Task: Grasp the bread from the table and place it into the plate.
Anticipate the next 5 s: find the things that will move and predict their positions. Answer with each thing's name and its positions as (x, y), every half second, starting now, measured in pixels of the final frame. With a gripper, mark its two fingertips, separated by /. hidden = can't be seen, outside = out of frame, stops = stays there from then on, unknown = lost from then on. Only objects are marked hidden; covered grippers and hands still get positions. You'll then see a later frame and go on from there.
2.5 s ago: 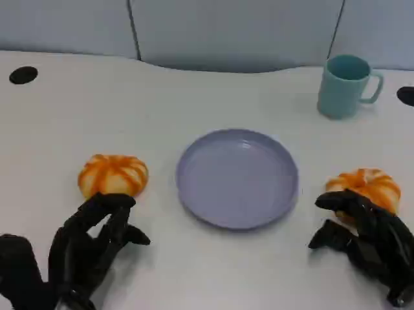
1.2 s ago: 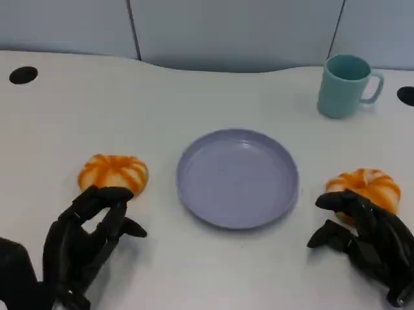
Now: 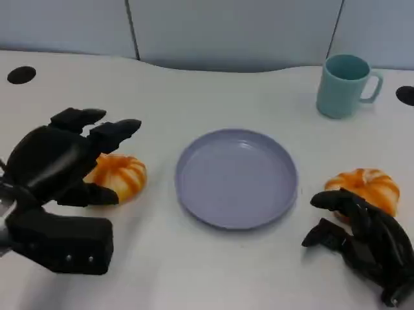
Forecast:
orange striped bread roll: (113, 177) (113, 177) (113, 177) (113, 177) (113, 177) (114, 178) (106, 183) (104, 187) (109, 181) (119, 131) (150, 109)
left gripper: (117, 200)/(140, 123) (113, 203)/(142, 134) (118, 207)/(143, 145) (124, 212)/(144, 155) (127, 214)/(144, 162) (124, 210)/(146, 162) (121, 206)/(140, 171) (129, 209)/(138, 180) (140, 194)/(144, 179) (152, 154)/(155, 144) (180, 138)/(184, 131)
right gripper: (303, 245)/(311, 202) (303, 246)/(311, 203) (303, 247)/(311, 204) (304, 248)/(312, 205) (306, 252)/(314, 208) (310, 260)/(319, 215) (319, 269)/(326, 223) (320, 269)/(327, 223) (318, 262)/(325, 217) (310, 254)/(318, 210) (307, 249)/(315, 205)

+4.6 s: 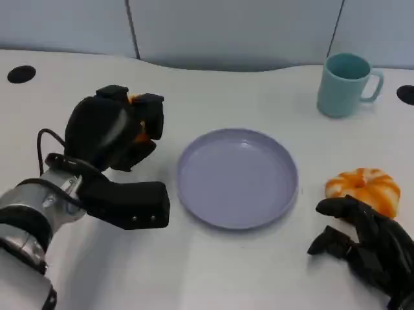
orange striped bread roll: (121, 121) (157, 106) (209, 126) (230, 147) (238, 171) (248, 192) stops
left gripper: (155, 145)/(157, 138) (187, 136)/(190, 129) (233, 157)/(238, 151) (249, 176)/(258, 168) (249, 187)/(273, 158) (252, 181)/(284, 125) (235, 169)/(257, 104) (195, 166)/(195, 110) (166, 188)/(150, 145) (155, 234)/(141, 191) (147, 249)/(135, 206)
right gripper: (309, 253)/(317, 209) (306, 248)/(314, 205) (303, 251)/(312, 207) (300, 253)/(309, 208) (299, 255)/(307, 210) (298, 255)/(306, 211) (298, 255)/(306, 211) (299, 255)/(307, 211) (301, 255)/(309, 211) (305, 255)/(312, 211) (309, 256)/(316, 212)

